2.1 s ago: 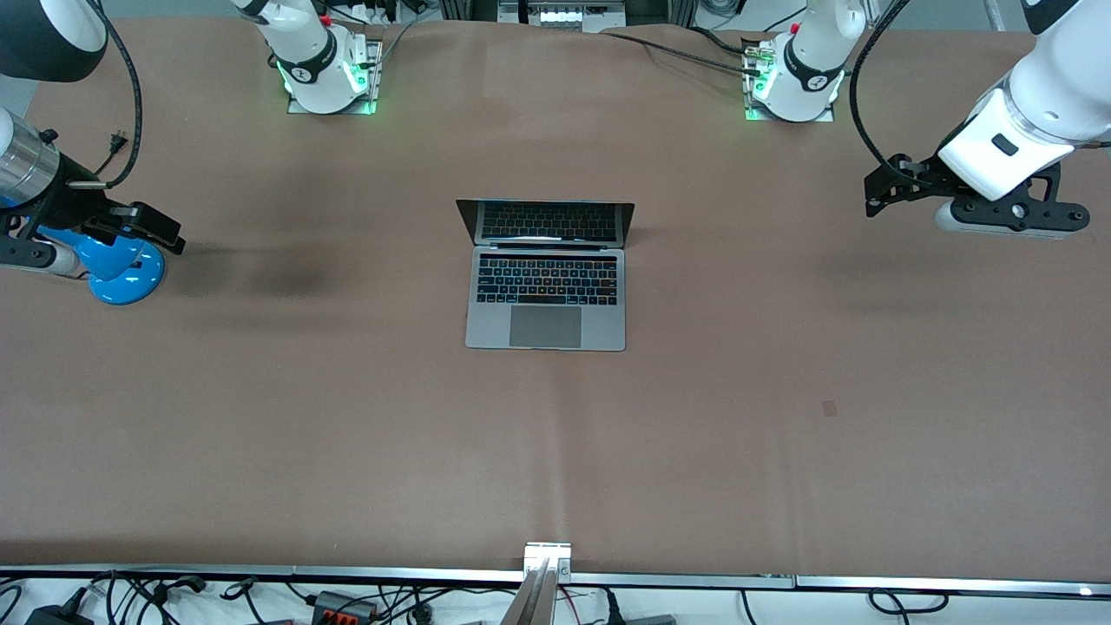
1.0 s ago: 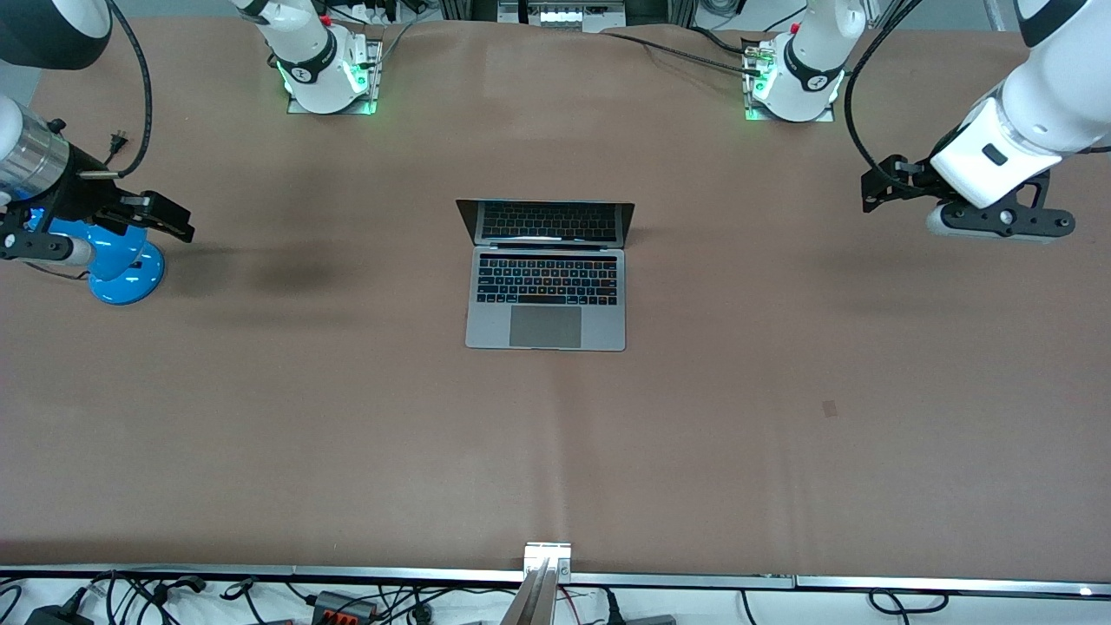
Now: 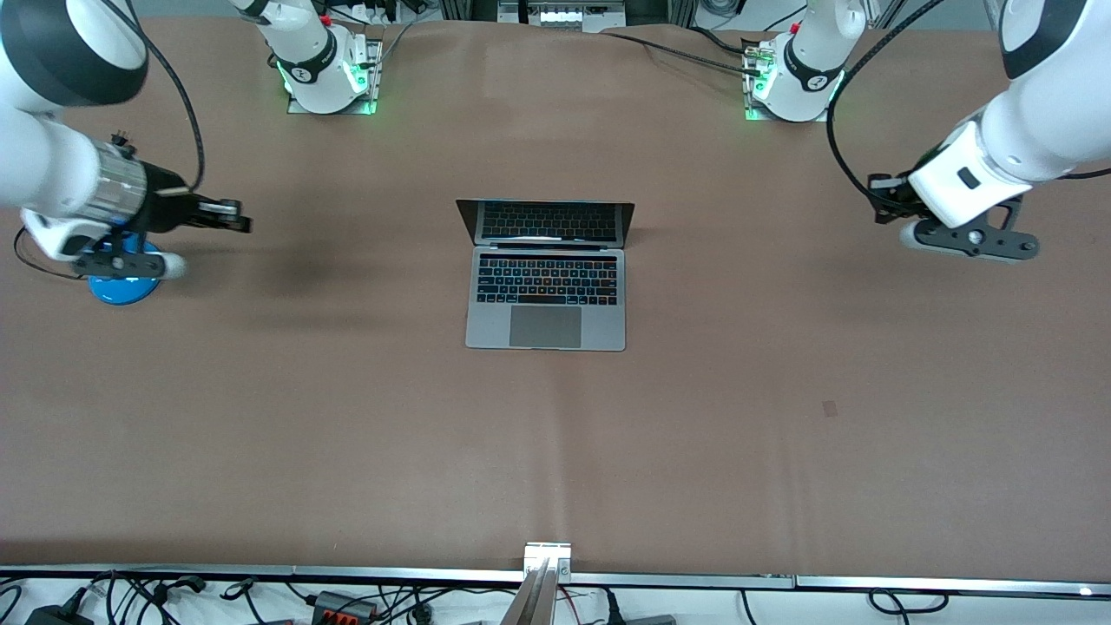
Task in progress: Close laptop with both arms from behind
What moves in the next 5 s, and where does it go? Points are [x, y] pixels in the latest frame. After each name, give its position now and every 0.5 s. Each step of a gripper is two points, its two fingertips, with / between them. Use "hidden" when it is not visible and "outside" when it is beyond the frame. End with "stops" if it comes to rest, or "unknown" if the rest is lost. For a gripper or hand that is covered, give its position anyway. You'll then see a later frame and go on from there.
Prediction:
silver laptop: [547, 274] [547, 274] [547, 274] [547, 274] [547, 274] [547, 280] [545, 296] stops
robot's left gripper: [876, 216]/[877, 217] [741, 180]/[742, 180] [653, 149]/[653, 149] [628, 159]/[628, 159] [613, 194]/[613, 194] [612, 219]/[613, 219] [620, 249]/[621, 249] [619, 289]/[619, 289] [614, 321]/[615, 321] [611, 330]/[611, 330] [611, 330]/[611, 330]
robot's right gripper: [249, 226]/[250, 226] [336, 221]/[336, 221] [401, 186]/[402, 186] [462, 167]/[462, 167] [483, 181]/[483, 181] [492, 207]/[492, 207] [493, 240]/[493, 240] [493, 267]/[493, 267] [490, 291]/[490, 291] [490, 304]/[490, 304] [488, 313]/[488, 313]

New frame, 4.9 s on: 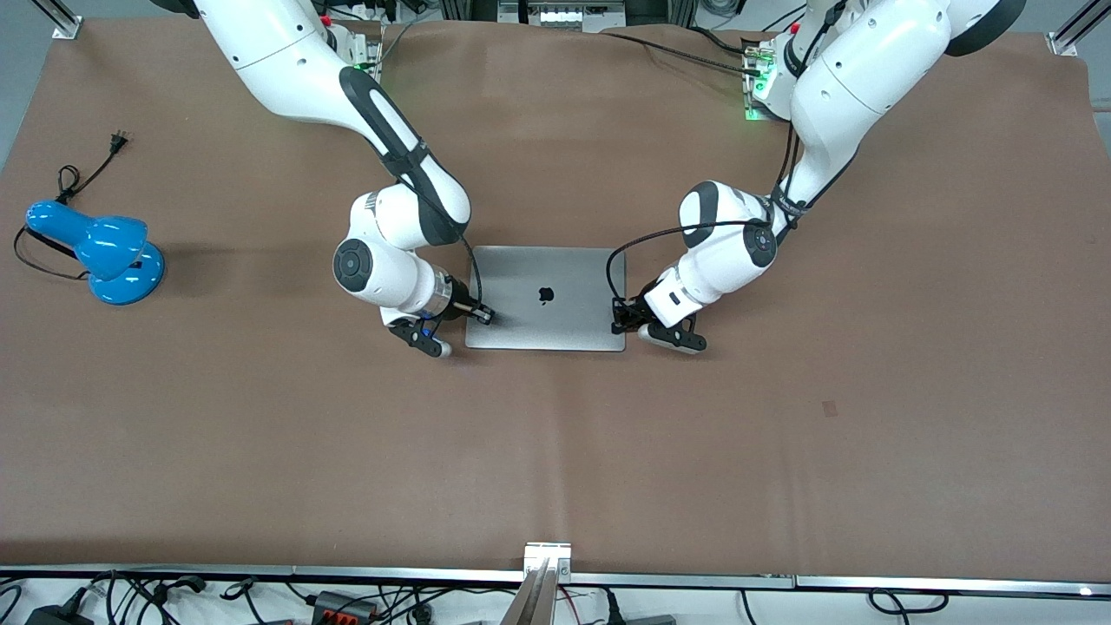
robot's left gripper: [611, 330]/[611, 330] [616, 338]/[617, 338] [645, 329]/[646, 329] [741, 315]/[742, 315] [826, 293]/[838, 298] [883, 265]/[940, 281] [933, 240]/[1005, 249] [921, 215]/[995, 222] stops
robot's right gripper: [488, 312]/[488, 313] [491, 319]/[492, 319] [433, 319]/[434, 319] [333, 271]/[334, 271] [217, 247]/[221, 247] [152, 254]/[198, 250] [90, 250]/[153, 245] [92, 236]/[154, 231] [83, 231]/[149, 228] [93, 225]/[158, 229] [87, 207]/[151, 212]

